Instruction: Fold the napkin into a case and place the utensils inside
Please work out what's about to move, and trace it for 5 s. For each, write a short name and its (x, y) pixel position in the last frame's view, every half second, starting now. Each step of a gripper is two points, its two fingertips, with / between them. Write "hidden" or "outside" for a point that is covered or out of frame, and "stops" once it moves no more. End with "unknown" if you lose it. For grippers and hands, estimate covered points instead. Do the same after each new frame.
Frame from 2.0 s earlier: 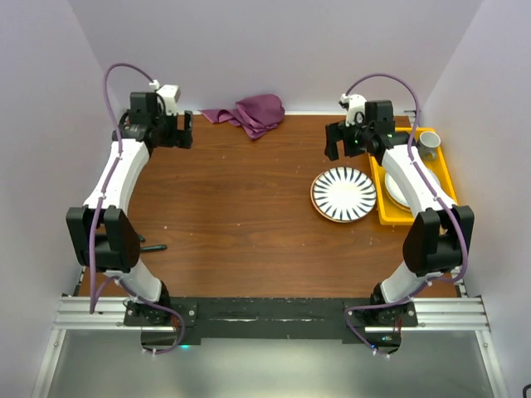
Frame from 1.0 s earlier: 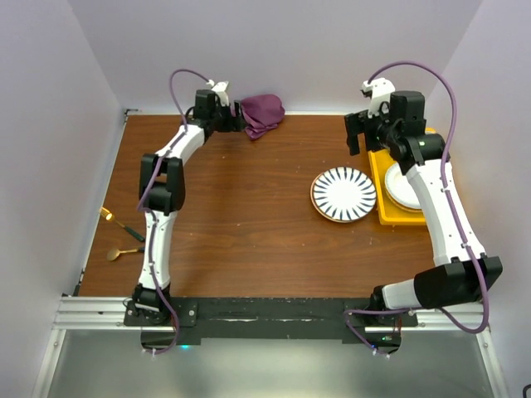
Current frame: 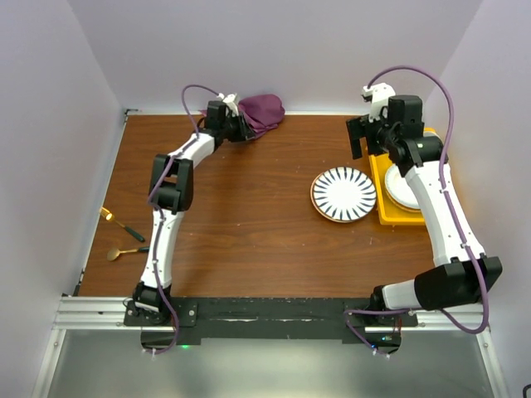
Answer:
purple cloth napkin: (253, 114) (255, 110) (238, 161) (230, 195) (230, 195) (230, 195) (230, 195) (229, 191) (224, 132) (217, 98) (225, 136)
robot's left gripper: (252, 135)/(254, 135) (258, 120)/(258, 120) (173, 118)/(173, 118) (170, 188)/(170, 188) (173, 191)/(173, 191) (174, 191)/(174, 191) (175, 190)/(175, 190) (173, 178)/(173, 178) (145, 99)/(145, 99) (113, 67)/(113, 67) (85, 77)/(85, 77)
robot's right gripper: (354, 146)/(385, 136) (347, 142)/(376, 131) (312, 144)/(332, 132) (268, 169)/(281, 157) (253, 192)/(260, 183) (259, 194)/(265, 187) (258, 198)/(262, 193) (261, 190)/(261, 190) (289, 85)/(289, 85) (310, 43)/(310, 43) (341, 44)/(341, 44)

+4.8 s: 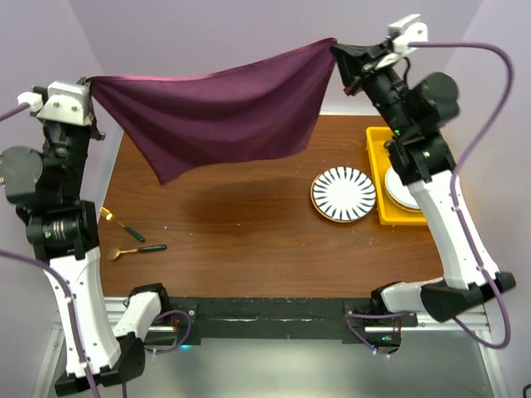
purple cloth napkin: (222, 112) (229, 168) (228, 191) (226, 194) (230, 207) (231, 215) (231, 218) stops
robot's left gripper: (87, 77)/(87, 77) (116, 91)/(116, 91) (156, 127)/(156, 127) (157, 141)/(157, 141) (156, 196)/(156, 196) (157, 218)/(157, 218) (154, 227)/(154, 227) (153, 234)/(153, 234) (152, 235)/(152, 235) (150, 219)/(157, 232) (154, 218)/(161, 227)
robot's right gripper: (334, 44)/(334, 44) (309, 64)/(309, 64) (282, 127)/(282, 127) (283, 128)/(283, 128) (295, 161)/(295, 161) (301, 190)/(301, 190) (302, 205)/(302, 205) (302, 220)/(302, 220) (300, 226)/(300, 226) (296, 226)/(299, 216) (291, 221)/(295, 214)

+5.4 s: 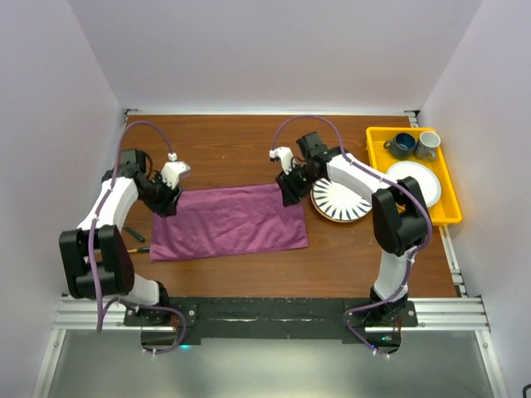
purple cloth napkin: (230, 221) (230, 221) (230, 221) (229, 220) (227, 209) (225, 200) stops
robot's left gripper: (168, 206)/(175, 213) (169, 194)/(177, 199) (168, 210)/(171, 212) (161, 224)/(162, 225) (160, 203)/(161, 203) (163, 187)/(165, 188) (158, 203)/(160, 204) (150, 196)/(156, 196) (146, 192)/(154, 192) (151, 162)/(154, 162) (165, 165)/(166, 165)
robot's right gripper: (284, 205)/(290, 198) (286, 182)/(292, 176) (285, 186)/(291, 178) (287, 187)/(292, 181) (292, 177)/(298, 171) (282, 164)/(290, 158) (277, 182)/(283, 177) (282, 192)/(286, 187) stops

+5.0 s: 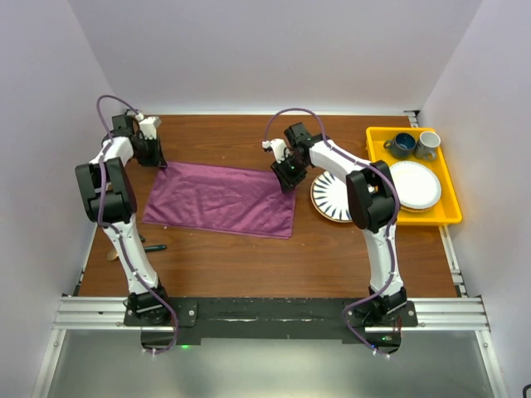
purple cloth napkin: (222, 199) (222, 196) (222, 195) (221, 195) (221, 195) (224, 195) (235, 196) (247, 198) (254, 202) stops
robot's left gripper: (164, 164)/(166, 164) (162, 156)/(169, 156) (142, 175)/(151, 175) (152, 182)/(159, 182) (154, 182)/(154, 182) (168, 176)/(168, 176) (202, 171)/(202, 171) (247, 181)/(247, 181) (273, 189)/(273, 189) (282, 198)/(282, 198) (285, 192)/(285, 192)
robot's right gripper: (284, 192)/(288, 188) (284, 191)/(288, 187) (278, 191)/(283, 187) (280, 193)/(285, 189) (286, 199)/(292, 195) (289, 204)/(296, 199) (290, 206)/(297, 202) (290, 203)/(296, 199) (296, 187)/(302, 184) (299, 193)/(305, 190) (300, 194)/(306, 191)

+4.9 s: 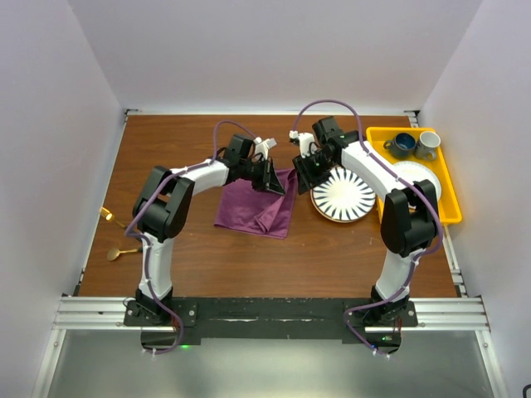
purple cloth napkin: (257, 203) (257, 203) (258, 201) (258, 201) (257, 201) (248, 205) stops
robot's left gripper: (285, 193)/(285, 193) (286, 194)/(287, 194) (241, 176)/(246, 175) (212, 208)/(223, 208) (220, 214)/(220, 214) (208, 189)/(211, 189) (191, 175)/(197, 177) (217, 202)/(221, 206) (223, 234)/(222, 244) (227, 243)/(225, 251) (227, 237)/(227, 237)
robot's right gripper: (300, 193)/(306, 190) (301, 194)/(307, 191) (298, 190)/(304, 187) (286, 173)/(296, 168) (284, 171)/(291, 168) (287, 199)/(293, 196) (283, 195)/(292, 191) (286, 207)/(289, 206) (290, 218)/(293, 217) stops

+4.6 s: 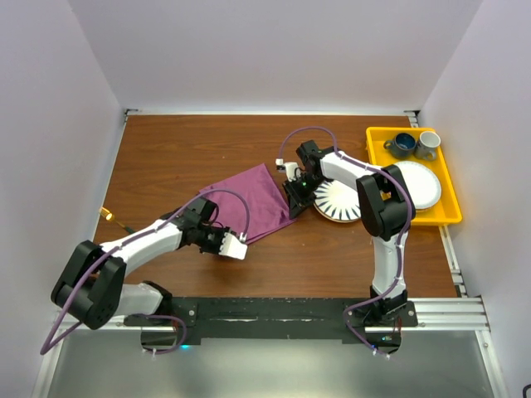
robot's left gripper: (227, 243)/(225, 249) (228, 235)/(228, 235) (224, 242)/(221, 251) (228, 242)/(228, 242) (229, 233)/(229, 233) (233, 224)/(233, 224) (231, 225)/(229, 233) (233, 223)/(233, 223) (238, 208)/(238, 208) (230, 187)/(233, 194) (234, 190)/(236, 198)

